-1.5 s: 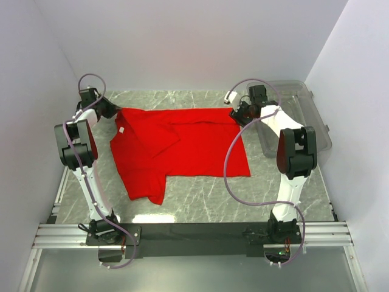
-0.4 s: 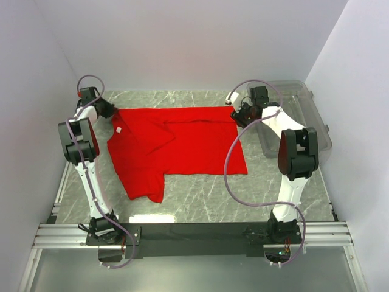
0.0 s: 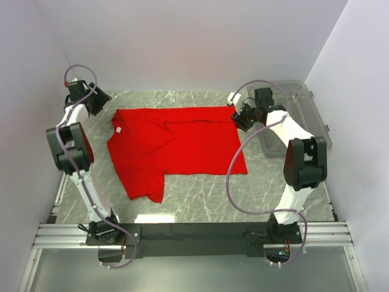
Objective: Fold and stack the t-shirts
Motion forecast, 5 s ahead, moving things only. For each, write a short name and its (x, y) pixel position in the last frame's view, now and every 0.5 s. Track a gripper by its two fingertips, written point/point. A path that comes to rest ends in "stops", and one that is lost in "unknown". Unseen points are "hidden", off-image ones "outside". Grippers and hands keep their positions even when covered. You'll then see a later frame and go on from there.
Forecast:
robot's left gripper: (103, 107)/(111, 97) (133, 149)/(139, 140) (141, 148)/(145, 141) (144, 153)/(148, 146) (144, 154)/(147, 151) (144, 153)/(146, 150) (145, 153)/(145, 153) (144, 153)/(144, 153) (141, 154)/(141, 154) (137, 155)/(137, 155) (119, 149)/(133, 138)
robot's right gripper: (235, 127)/(240, 118) (232, 140)/(236, 131) (231, 143)/(235, 134) stops

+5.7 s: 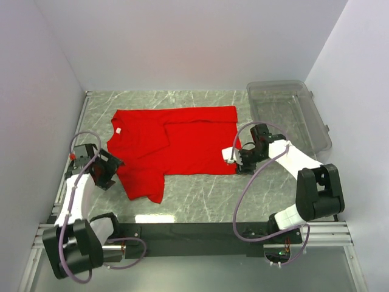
robot's left gripper: (115, 181)/(124, 165) (116, 184)/(124, 168) (102, 166)/(113, 148) (111, 176)/(119, 160) (118, 181)/(124, 170) (119, 175)/(120, 174) (119, 173)/(119, 173) (118, 172)/(118, 172) (116, 167)/(116, 167) (113, 158)/(113, 158) (115, 155)/(115, 155)
robot's right gripper: (237, 174)/(234, 162) (234, 177)/(231, 166) (188, 205)/(180, 195) (183, 188)/(179, 177) (225, 171)/(226, 160) (231, 166)/(234, 156) (239, 174)/(239, 163) (243, 176)/(243, 165) (245, 167)/(245, 167) (246, 153)/(246, 153) (243, 147)/(243, 147)

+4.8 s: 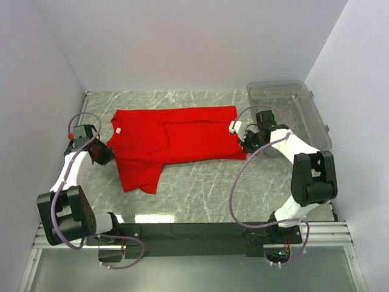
robot's left gripper: (114, 156)/(114, 156) (116, 155)/(116, 155) (117, 152)/(117, 152) (116, 149)/(116, 149) (116, 149)/(116, 149) (114, 148)/(114, 148) (115, 152)/(115, 152) (115, 154)/(115, 154) (114, 149)/(114, 149) (114, 146)/(114, 146) (114, 145)/(114, 145)
robot's right gripper: (244, 151)/(244, 151) (243, 146)/(243, 146) (242, 142)/(242, 142) (242, 142)/(242, 142) (240, 138)/(240, 138) (238, 140)/(238, 139) (236, 138)/(236, 138) (237, 136)/(237, 136) stops

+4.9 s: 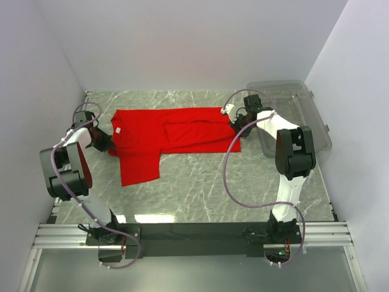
red t-shirt: (168, 137) (168, 137) (168, 137) (168, 137) (169, 137) (171, 134) (173, 131) stops
robot's left gripper: (115, 146)/(115, 146) (114, 142)/(116, 138) (103, 132)/(112, 121) (118, 177)/(126, 166) (124, 182)/(126, 179) (129, 146)/(129, 146) (134, 127)/(134, 127) (130, 113)/(130, 113) (130, 106)/(130, 106) (131, 102)/(131, 102) (130, 97)/(130, 94)
robot's right gripper: (236, 136)/(237, 135) (235, 126)/(238, 122) (231, 135)/(233, 131) (229, 149)/(231, 145) stops

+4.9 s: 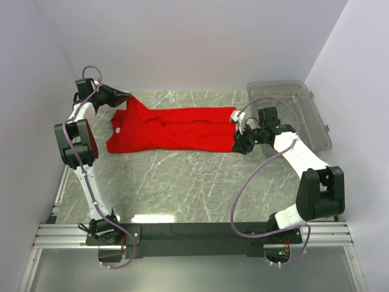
robot's left gripper: (130, 95)/(130, 95) (124, 100)/(126, 93) (145, 118)/(148, 112) (142, 121)/(146, 115) (145, 125)/(149, 120) (145, 126)/(148, 121) (145, 127)/(148, 122) (147, 124)/(147, 124) (150, 103)/(150, 103) (147, 120)/(150, 116) (146, 125)/(148, 121)

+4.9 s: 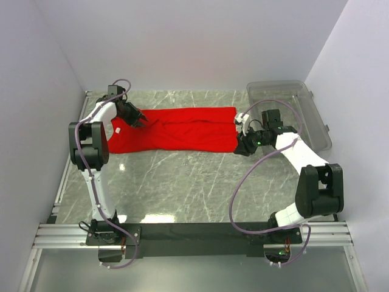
robot's left gripper: (146, 125)/(148, 121) (145, 126)/(149, 122) (146, 129)/(149, 126) (147, 124)/(147, 124) (148, 123)/(148, 123) (147, 122)/(147, 122) (145, 125)/(147, 122) (145, 125)/(147, 122) (148, 126)/(148, 125) (149, 122)/(149, 122) (152, 104)/(153, 103)

